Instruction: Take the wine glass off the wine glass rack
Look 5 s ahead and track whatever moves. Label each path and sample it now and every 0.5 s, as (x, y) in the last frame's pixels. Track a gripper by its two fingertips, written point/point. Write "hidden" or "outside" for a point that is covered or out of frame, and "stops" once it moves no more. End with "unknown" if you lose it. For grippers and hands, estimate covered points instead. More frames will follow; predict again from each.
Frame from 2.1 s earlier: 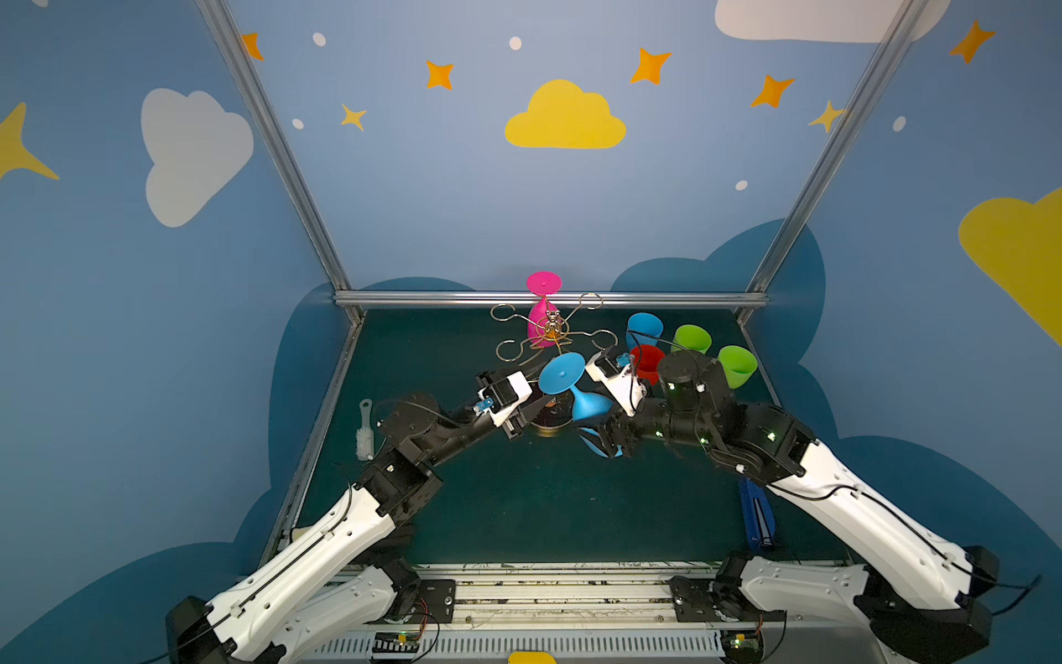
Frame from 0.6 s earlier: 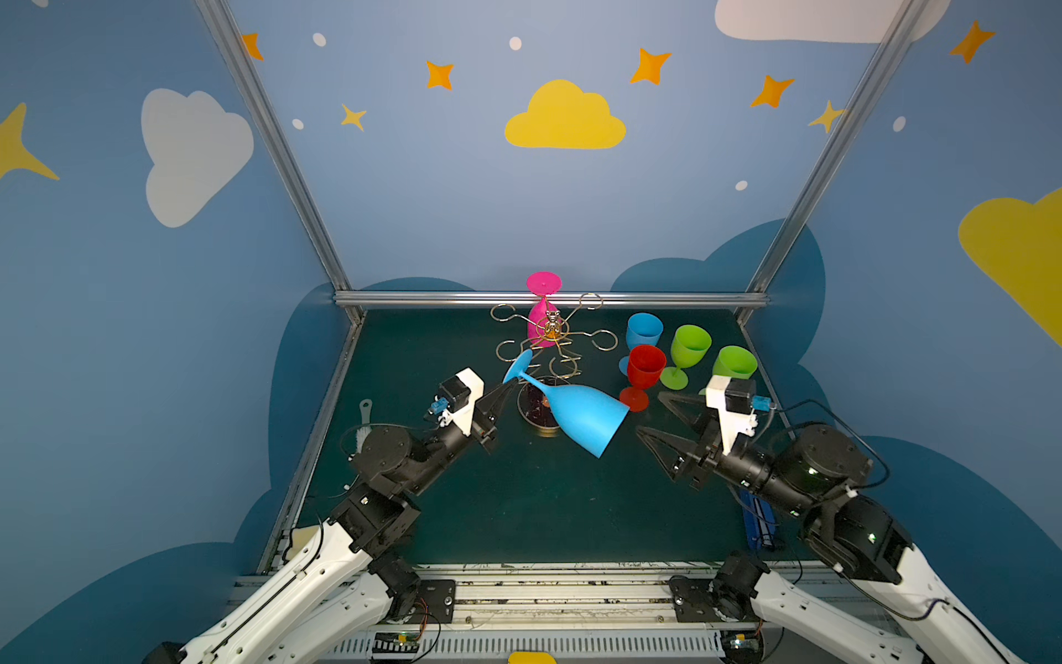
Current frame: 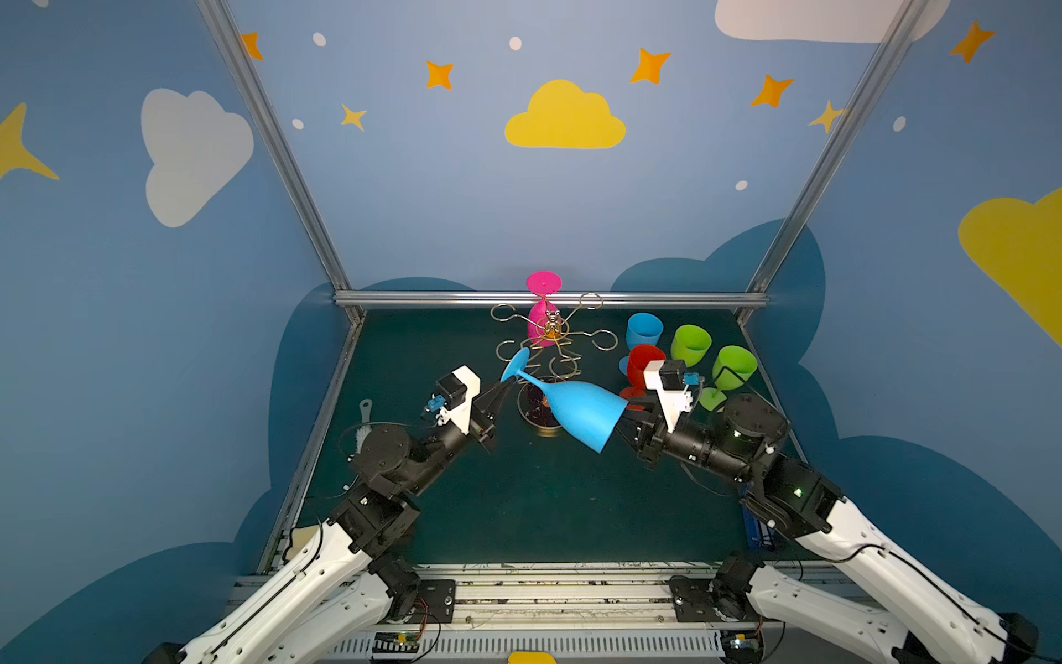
blue plastic wine glass: (577, 408) (584, 408) (616, 423) (633, 436) (631, 435) (620, 421) (614, 410) stops
left gripper: (514, 380)/(509, 375) (508, 390)/(471, 362) (461, 387)/(411, 372) (430, 392)/(377, 386) (420, 393)/(365, 390) (418, 393)/(364, 391) (415, 385)/(358, 385) (429, 339)/(411, 319) (463, 293)/(460, 278) (505, 275)/(503, 269) (530, 278)/(530, 273)
right gripper: (616, 420)/(621, 410) (622, 423)/(627, 415) (649, 430)/(654, 424) (651, 438)/(656, 431) (642, 433)/(647, 427) (631, 417)/(636, 411) (627, 407)/(634, 402) (658, 428)/(654, 405) (669, 442)/(659, 413) stops

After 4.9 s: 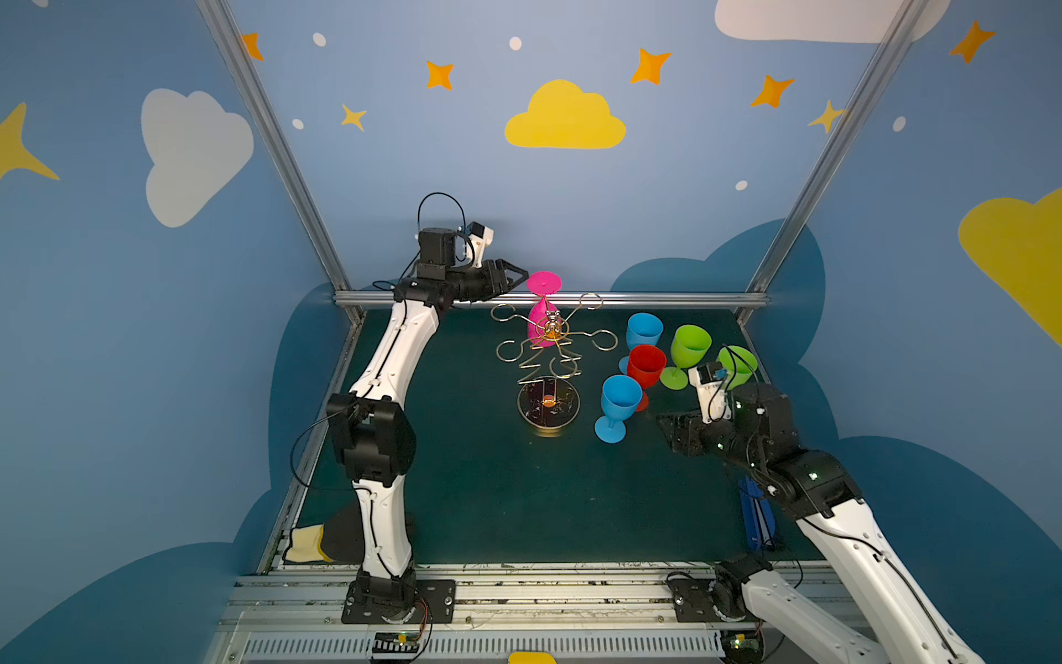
pink plastic wine glass: (543, 312) (543, 312) (543, 312) (536, 300) (540, 295) stops
left gripper: (528, 277)/(528, 272) (538, 282)/(538, 274) (539, 286)/(539, 282) (538, 279)/(538, 275) (542, 276)/(541, 272) (544, 277)/(543, 273) (546, 279)/(545, 276) (552, 276)/(552, 272) (555, 275)/(555, 271) (553, 276)/(553, 273) (548, 278)/(547, 275)

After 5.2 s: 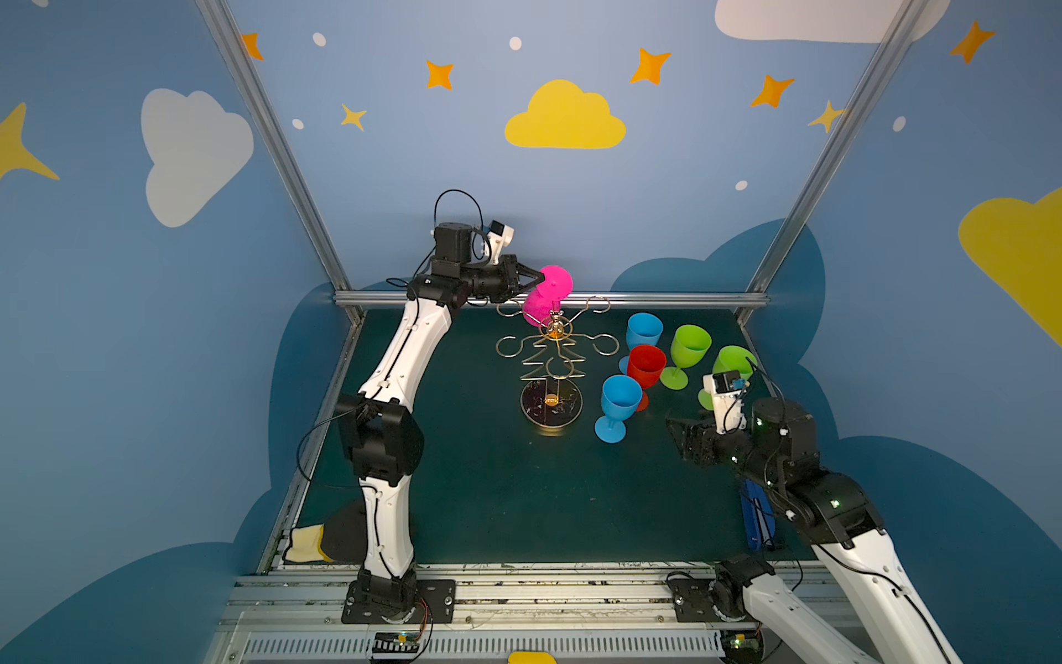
pink plastic wine glass: (546, 295) (551, 304) (561, 294) (567, 276) (559, 269) (548, 265) (537, 282) (538, 329) (542, 347) (544, 350) (551, 355)
left gripper: (546, 279)/(544, 276) (549, 286)/(549, 282) (558, 276)/(558, 273) (562, 258)/(561, 255) (547, 253)/(546, 250) (528, 253)/(527, 248) (511, 276)/(511, 271) (512, 324)/(512, 319) (517, 340)/(515, 335) stops
right gripper: (680, 453)/(665, 420) (680, 453)/(665, 420) (680, 452)/(665, 419) (682, 452)/(667, 418) (660, 420)/(658, 388) (632, 381)/(647, 351) (606, 365)/(628, 328) (570, 378)/(584, 330) (547, 380)/(560, 337) (539, 380)/(552, 340) (541, 383)/(554, 346)

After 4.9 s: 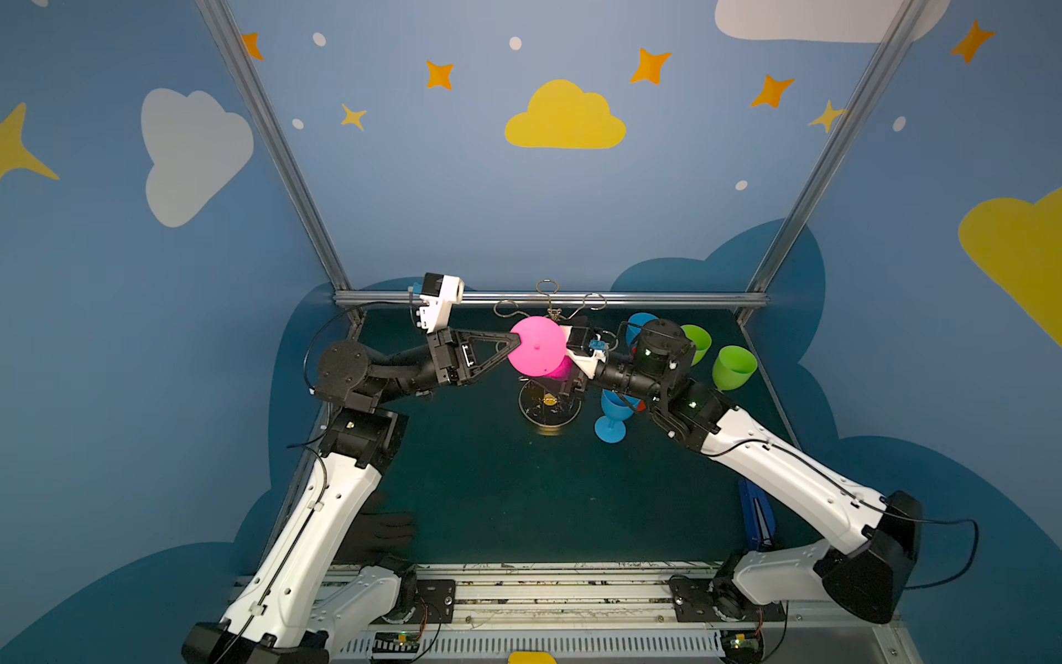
pink plastic wine glass: (546, 352) (573, 365) (597, 386) (597, 409) (582, 425) (577, 428) (571, 424) (566, 420) (564, 417) (582, 417) (596, 421)
left gripper: (521, 342)/(521, 337) (520, 344)/(517, 336) (535, 377)/(531, 351) (556, 402)/(545, 371) (561, 403)/(553, 380) (553, 393)/(549, 387) (539, 392)/(536, 386) (525, 391)/(522, 386) (511, 391)/(503, 385) (491, 393)/(461, 387) (473, 395)/(424, 389)
right gripper: (538, 380)/(551, 342) (554, 394)/(568, 361) (579, 416)/(593, 389) (585, 438)/(599, 412) (573, 452)/(586, 423) (564, 456)/(579, 427) (576, 443)/(589, 416) (588, 429)/(598, 405) (601, 418)/(609, 398) (618, 417)/(625, 405) (630, 420)/(635, 413)

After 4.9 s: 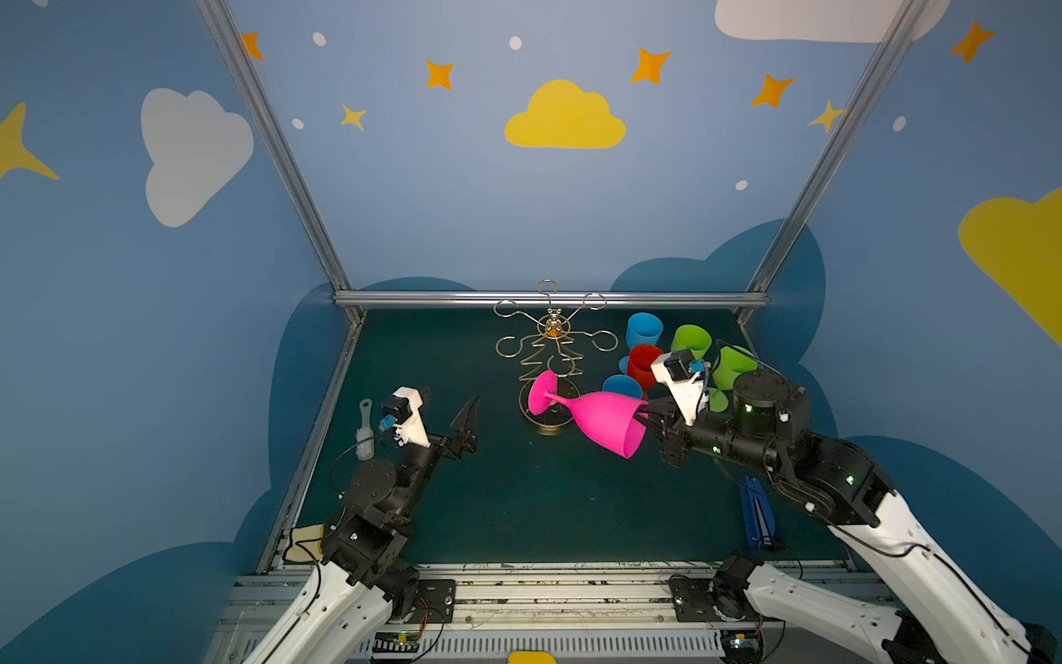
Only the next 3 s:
pink plastic wine glass: (596, 417) (595, 438) (594, 459) (587, 459) (585, 454) (586, 449) (587, 445)
left gripper: (476, 395)/(428, 388) (459, 397)/(409, 394) (442, 398)/(390, 399) (437, 398)/(386, 400) (436, 405)/(388, 405) (434, 415)/(394, 413) (433, 425)/(400, 422)
right gripper: (632, 417)/(637, 410) (622, 434)/(627, 427) (611, 451)/(616, 445) (601, 449)/(606, 443) (614, 446)/(618, 434) (642, 444)/(643, 425) (670, 443)/(669, 415)

